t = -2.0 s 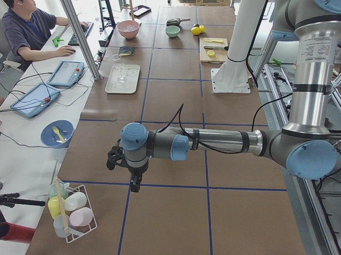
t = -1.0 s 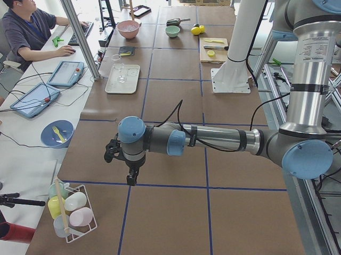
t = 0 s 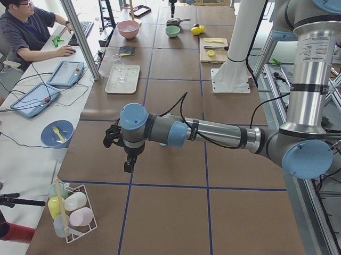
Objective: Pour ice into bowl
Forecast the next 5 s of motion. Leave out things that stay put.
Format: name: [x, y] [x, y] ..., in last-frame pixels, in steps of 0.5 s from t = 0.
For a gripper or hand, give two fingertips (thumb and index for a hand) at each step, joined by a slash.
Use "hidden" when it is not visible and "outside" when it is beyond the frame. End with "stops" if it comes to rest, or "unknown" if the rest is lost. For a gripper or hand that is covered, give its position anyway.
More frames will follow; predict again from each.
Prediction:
green bowl: [173, 31] [173, 31] [173, 31] [169, 32] [164, 33] [159, 34] [159, 57] [159, 80] [164, 88] stops
human hand on the left: [71, 47]/[76, 50] [71, 47]/[76, 50] [71, 47]/[76, 50] [71, 47]/[76, 50] [71, 47]/[76, 50] [71, 47]/[76, 50] [70, 46]/[74, 48] [68, 45]/[73, 46] [67, 43]/[71, 44] outside outside
human hand on the right: [70, 33]/[74, 32] [75, 31]/[79, 29] [80, 28]/[84, 27] [82, 28]/[86, 26] [82, 28]/[86, 26] [83, 28]/[87, 27] [72, 26]/[77, 24] [63, 25]/[68, 21] [63, 25]/[69, 21] outside outside
robot's left gripper: [131, 169]/[138, 151] [131, 169]/[138, 151] [131, 170]/[139, 151] [131, 170]/[139, 152] [131, 170]/[139, 152] [128, 170]/[136, 152] [127, 172]/[135, 154] [127, 172]/[135, 154] [127, 172]/[136, 155] [127, 170]/[135, 153] [131, 151]/[139, 135]
robot's right gripper: [172, 18]/[172, 14] [173, 27]/[174, 23] [171, 31]/[172, 27] [172, 31]/[172, 30] [171, 28]/[171, 27] [159, 32]/[159, 32] [160, 56]/[160, 56] [160, 77]/[160, 76] [165, 84]/[166, 84] [166, 86]/[168, 82] [165, 73]/[167, 67]

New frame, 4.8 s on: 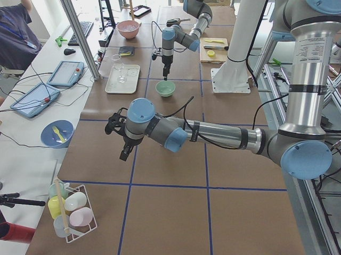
robot's left gripper: [125, 157]/[134, 140] [147, 141]/[154, 125] [165, 131]/[167, 117] [173, 137]/[173, 124] [172, 142]/[172, 129] [169, 144]/[170, 132] [168, 146]/[169, 134] [167, 145]/[168, 133] [165, 146]/[166, 134] [161, 144]/[162, 133] [159, 145]/[160, 134]
robot's right gripper: [165, 80]/[168, 74] [163, 59]/[165, 52] [163, 42]/[162, 36] [161, 38]/[161, 32] stops

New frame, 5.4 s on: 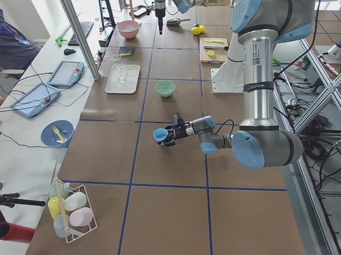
light blue cup: [161, 136] [157, 118] [155, 104] [156, 96] [156, 89] [158, 83] [160, 83] stops
robot's left gripper: [157, 143]/[158, 134] [152, 128]/[153, 120] [149, 107]/[152, 99] [148, 96]/[152, 90] [147, 89]/[151, 84] [153, 85]/[156, 84] [158, 82]/[161, 83] [158, 81]/[161, 86] [157, 77]/[160, 84] stops

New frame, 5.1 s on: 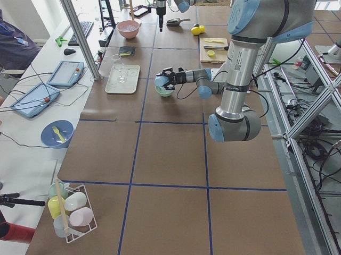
light blue cup: [161, 81] [161, 79] [161, 77] [162, 75] [162, 72] [163, 80] [164, 99] [166, 118] [165, 123] [164, 127] [164, 131]
robot's left gripper: [156, 76]/[158, 86] [156, 77]/[157, 86] [156, 74]/[157, 83] [157, 71]/[158, 78] [157, 70]/[160, 75] [158, 75]/[161, 78] [159, 99]/[163, 101] [159, 118]/[163, 121] [157, 124]/[161, 123] [157, 129]/[161, 124] [157, 138]/[160, 129]

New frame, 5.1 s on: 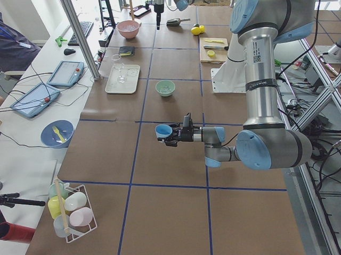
light blue cup: [164, 132] [164, 135] [165, 138] [164, 140] [164, 141] [164, 142] [164, 144] [164, 145] stops
robot's left gripper: [157, 138]/[160, 130] [157, 139]/[160, 130] [160, 143]/[162, 133] [160, 148]/[162, 138] [159, 148]/[160, 138] [159, 149]/[160, 139] [159, 151]/[160, 142] [160, 152]/[161, 141] [160, 153]/[162, 140] [162, 154]/[165, 141] [166, 156]/[169, 143]

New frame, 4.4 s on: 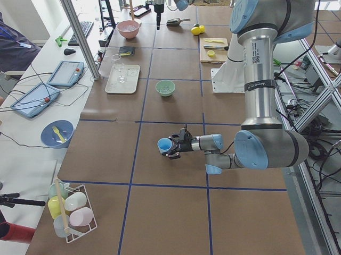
robot's left gripper: [162, 154]/[165, 141] [165, 156]/[168, 143] [168, 157]/[172, 144] [172, 157]/[176, 144] [180, 154]/[185, 141] [187, 157]/[192, 143] [192, 157]/[196, 143] [185, 142]/[189, 128] [177, 126]/[181, 112] [159, 116]/[164, 103] [140, 109]/[146, 98]
robot's right gripper: [158, 30]/[159, 25] [159, 32]/[160, 27] [160, 36]/[161, 31] [160, 38]/[162, 33] [161, 40]/[162, 35] [164, 47]/[165, 41] [166, 56]/[168, 50] [167, 59]/[168, 53] [167, 63]/[169, 57] [163, 74]/[165, 68] [164, 83]/[167, 76]

